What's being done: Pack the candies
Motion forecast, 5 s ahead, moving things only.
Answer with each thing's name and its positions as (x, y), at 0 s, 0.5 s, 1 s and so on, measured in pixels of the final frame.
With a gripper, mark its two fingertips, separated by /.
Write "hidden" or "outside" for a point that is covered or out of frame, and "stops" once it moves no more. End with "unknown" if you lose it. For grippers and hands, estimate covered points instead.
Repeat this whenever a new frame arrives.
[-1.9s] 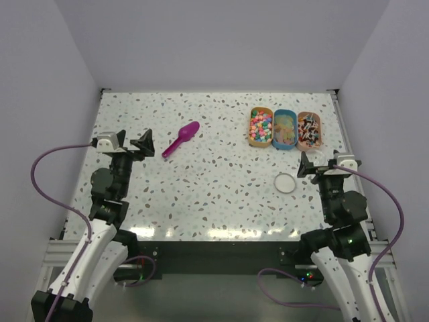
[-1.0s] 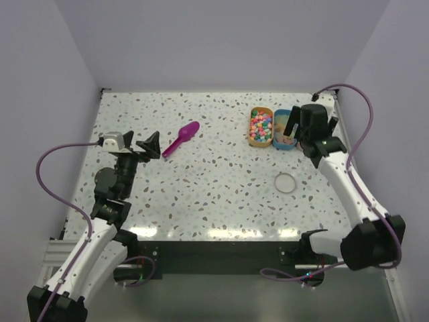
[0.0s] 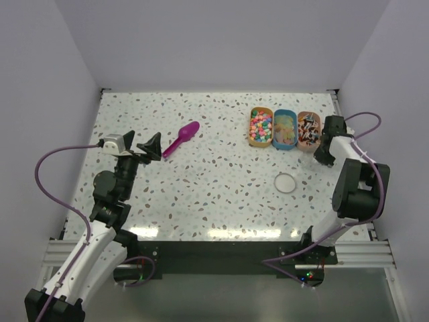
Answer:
clear plastic jar: (310, 162) (247, 159) (211, 171) (203, 180) stops
pink tray of lollipops: (309, 131) (309, 131) (309, 131) (309, 131) (309, 131) (309, 131) (309, 131) (312, 129) (315, 131) (299, 133) (253, 156)
robot's left gripper: (134, 130)/(159, 132) (134, 130)/(159, 132) (133, 130)/(158, 132) (137, 131)/(162, 133) (144, 131)/(168, 134) (147, 131)/(172, 136) (153, 134)/(177, 140) stops
robot's right gripper: (322, 163)/(323, 163) (272, 146)/(273, 146) (213, 174)/(213, 173) (212, 168)/(221, 162) (292, 126)/(303, 128) (316, 131)/(323, 133) (317, 132)/(321, 133) (322, 131)/(322, 131) (331, 133)/(331, 133) (310, 134)/(310, 134) (253, 149)/(253, 149)

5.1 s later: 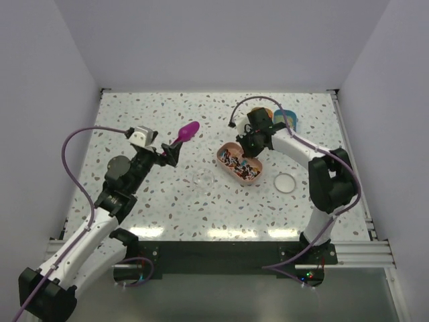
purple plastic scoop: (183, 137) (183, 137) (183, 137) (183, 137) (183, 137) (185, 132) (195, 114) (198, 116) (195, 118) (202, 127) (210, 140)
pink tray of lollipops: (239, 163) (230, 162) stops
robot's left gripper: (158, 132)/(181, 141) (163, 138)/(185, 145) (157, 143)/(179, 146) (163, 144)/(181, 149) (169, 142)/(182, 145) (179, 145)/(184, 146) (196, 126)/(199, 126) (202, 126)/(203, 126) (200, 128)/(201, 129) (183, 126)/(195, 127) (174, 111)/(193, 114)
robot's right gripper: (246, 155)/(246, 155) (231, 156)/(235, 149) (238, 153)/(251, 143) (244, 169)/(260, 163) (245, 168)/(260, 162) (239, 167)/(253, 161) (214, 150)/(224, 146) (195, 142)/(200, 137) (192, 144)/(192, 143) (205, 149)/(207, 146) (224, 160)/(227, 156)

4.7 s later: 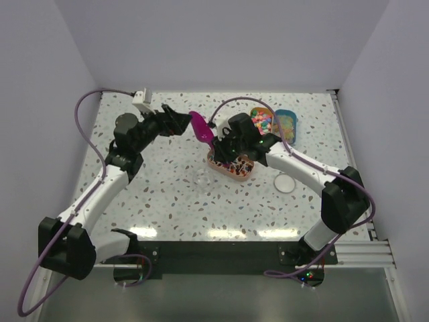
purple plastic scoop: (208, 137) (211, 143) (210, 147) (209, 150) (208, 151) (207, 151) (206, 149) (208, 148) (209, 148) (210, 150) (215, 154)
robot's left gripper: (174, 115)/(192, 116) (179, 124)/(195, 127) (193, 135)/(200, 136) (193, 136)/(197, 136) (192, 140)/(195, 140) (192, 139)/(193, 139) (187, 137)/(188, 137) (188, 141)/(189, 141) (190, 139)/(191, 139) (191, 143)/(192, 142) (195, 147)/(195, 147)
robot's right gripper: (216, 157)/(219, 154) (228, 159)/(231, 155) (225, 162)/(228, 157) (225, 162)/(228, 158) (226, 163)/(228, 158) (225, 163)/(227, 158) (223, 170)/(230, 156) (224, 165)/(232, 150) (221, 164)/(226, 153) (220, 161)/(222, 156) (224, 163)/(226, 158)

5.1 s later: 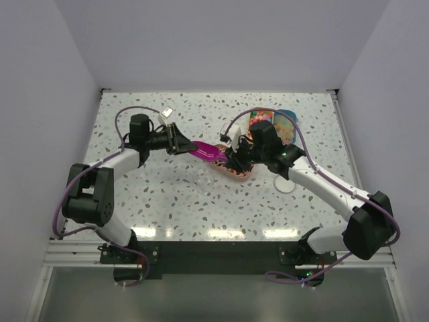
purple plastic scoop: (217, 155) (240, 144) (254, 156) (253, 165) (253, 168) (247, 169) (242, 168) (238, 166) (238, 166) (241, 167) (236, 170)
pink tray of lollipops: (230, 162) (230, 162) (230, 162) (230, 162) (229, 168) (223, 163) stops
robot's left gripper: (196, 149)/(197, 147) (185, 137)/(196, 135) (201, 149)/(211, 150) (207, 156)/(212, 156) (209, 155)/(210, 156) (202, 152)/(203, 152) stops
robot's right gripper: (226, 164)/(229, 159) (247, 155)/(251, 150) (264, 162)/(268, 158) (262, 170)/(265, 166) (260, 172)/(263, 167) (255, 174)/(258, 169) (251, 173)/(254, 169) (245, 173)/(248, 169) (247, 172)/(251, 168) (251, 174)/(254, 169) (247, 177)/(250, 173)

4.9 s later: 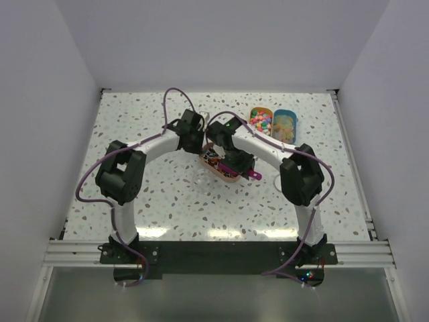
purple plastic scoop: (237, 170) (229, 166) (226, 167) (234, 166) (235, 160) (229, 172) (229, 180) hidden hidden (229, 174) hidden
robot's left gripper: (200, 152)/(201, 152) (201, 153)/(202, 153) (200, 153)/(202, 153) (198, 152)/(199, 152) (194, 148)/(200, 148) (163, 121)/(180, 121) (141, 136)/(165, 135) (134, 139)/(159, 138) stops
robot's right gripper: (248, 178)/(252, 173) (238, 174)/(241, 170) (236, 177)/(239, 174) (246, 180)/(249, 177) (246, 174)/(249, 170) (245, 182)/(248, 177) (245, 184)/(246, 179) (245, 182)/(245, 176) (243, 176)/(242, 171) stops

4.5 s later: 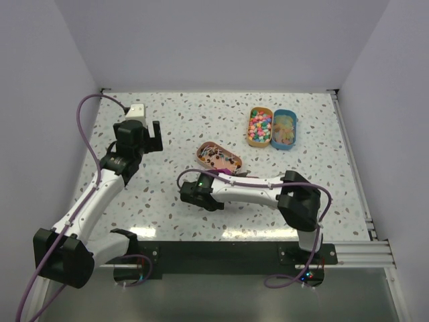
purple plastic scoop: (229, 174) hidden hidden (244, 167) (234, 169) (227, 170) (225, 169) (224, 169) (222, 170) stops
robot's left gripper: (132, 139)/(157, 138) (132, 139)/(157, 138) (135, 139)/(160, 138) (156, 141)/(177, 144) (182, 153)/(199, 157) (194, 153)/(209, 156) (199, 151)/(208, 151) (204, 155)/(209, 154) (202, 153)/(206, 151) (201, 155)/(205, 154) (203, 154)/(203, 154)
robot's right gripper: (246, 179)/(245, 173) (245, 177)/(243, 172) (245, 177)/(244, 171) (259, 176)/(262, 171) (246, 180)/(250, 176) (240, 185)/(243, 181) (237, 186)/(241, 182) (234, 185)/(238, 181) (234, 187)/(237, 183) stops

